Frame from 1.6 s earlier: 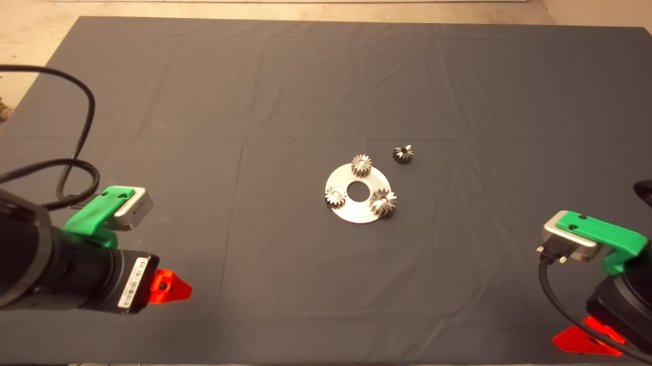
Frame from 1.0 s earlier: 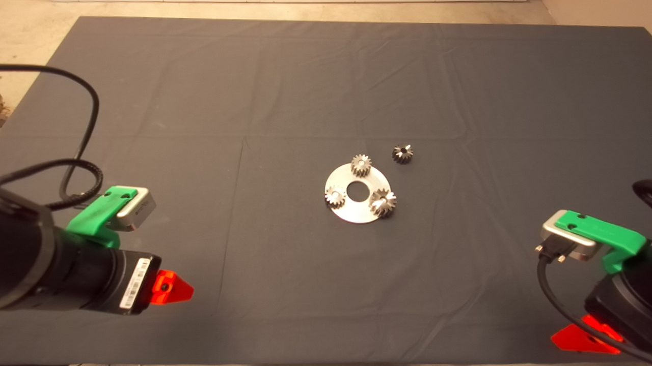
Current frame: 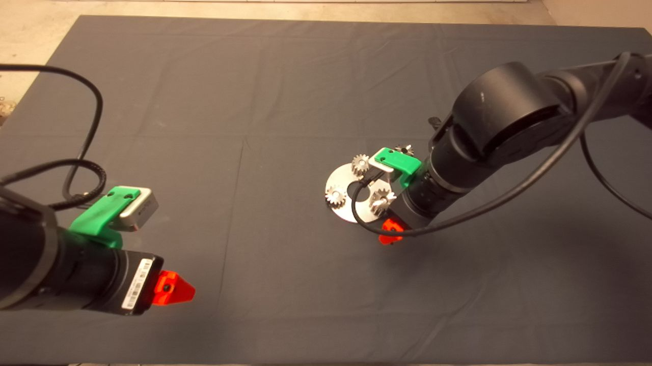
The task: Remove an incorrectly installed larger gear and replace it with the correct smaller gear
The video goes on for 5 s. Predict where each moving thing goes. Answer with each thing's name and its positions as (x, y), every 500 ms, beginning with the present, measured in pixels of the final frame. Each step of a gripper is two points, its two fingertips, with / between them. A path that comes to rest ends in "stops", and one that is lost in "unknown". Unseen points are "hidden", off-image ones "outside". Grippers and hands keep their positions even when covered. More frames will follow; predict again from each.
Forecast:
robot's right gripper: (388, 240)/(420, 206) (375, 233)/(406, 202) (377, 220)/(409, 192) (378, 222)/(410, 196) (379, 220)/(411, 198) (380, 215)/(409, 196) (379, 213)/(406, 193) (378, 213)/(404, 192) (372, 212)/(396, 194) (367, 211)/(388, 195) (368, 209)/(387, 195)

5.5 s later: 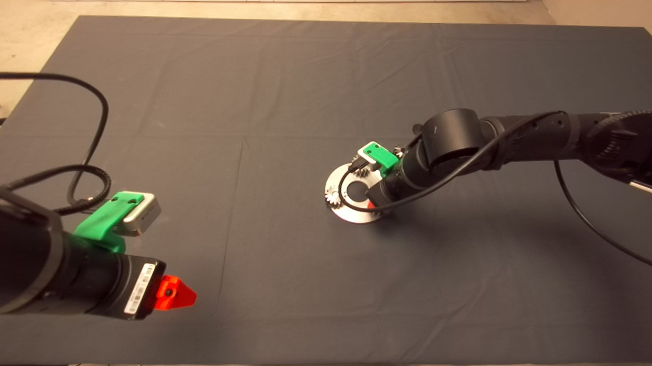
large steel bevel gear: (383, 202) (383, 202) (382, 187) (393, 183) (454, 193) (462, 210) (464, 229) (465, 246) stops
robot's right gripper: (371, 207)/(387, 195) (372, 207)/(387, 195) (372, 194)/(388, 181) (384, 184)/(399, 170) (440, 195)/(457, 182) (458, 242)/(474, 230) (459, 250)/(476, 238) (458, 236)/(480, 223) (465, 158)/(494, 145) (412, 139)/(442, 125) (401, 173)/(434, 158)

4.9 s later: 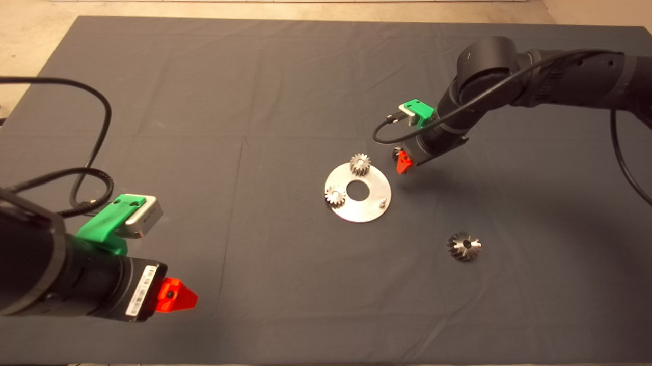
robot's right gripper: (402, 172)/(434, 158) (399, 169)/(434, 153) (398, 160)/(434, 147) (390, 149)/(427, 143) (392, 151)/(430, 145) (393, 154)/(427, 149) (398, 155)/(427, 151) (398, 156)/(425, 153) (395, 151)/(418, 147) (395, 157)/(415, 153) (395, 157)/(411, 153)

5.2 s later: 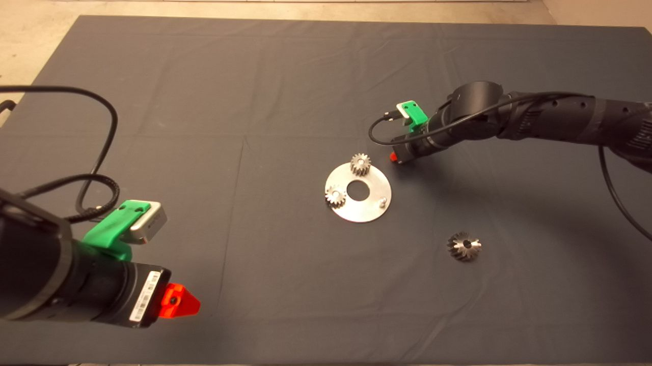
small steel bevel gear: (401, 155) (401, 155) (401, 156) (439, 139) (455, 163) (437, 173) (417, 177) (408, 181) (399, 190) (395, 194) (391, 197)
robot's right gripper: (395, 158)/(410, 153) (395, 158)/(409, 153) (396, 157)/(411, 152) (440, 156)/(455, 149) (449, 175)/(461, 164) (428, 182)/(440, 170) (415, 185)/(426, 174) (398, 185)/(411, 174) (394, 191)/(408, 181) (391, 201)/(404, 191) (387, 201)/(401, 192)

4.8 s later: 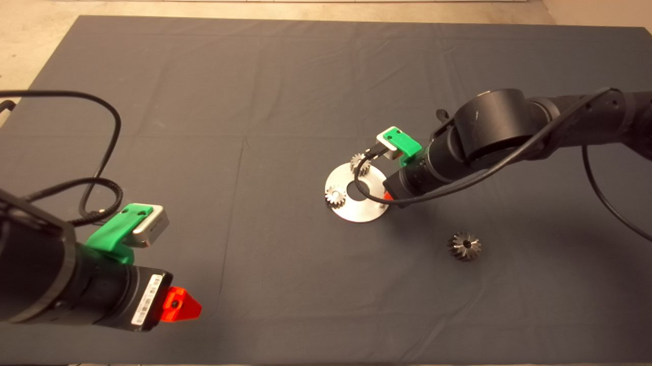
robot's right gripper: (388, 197)/(402, 188) (386, 199)/(400, 190) (382, 200)/(396, 191) (381, 199)/(395, 190) (383, 196)/(397, 187) (378, 199)/(392, 191) stops

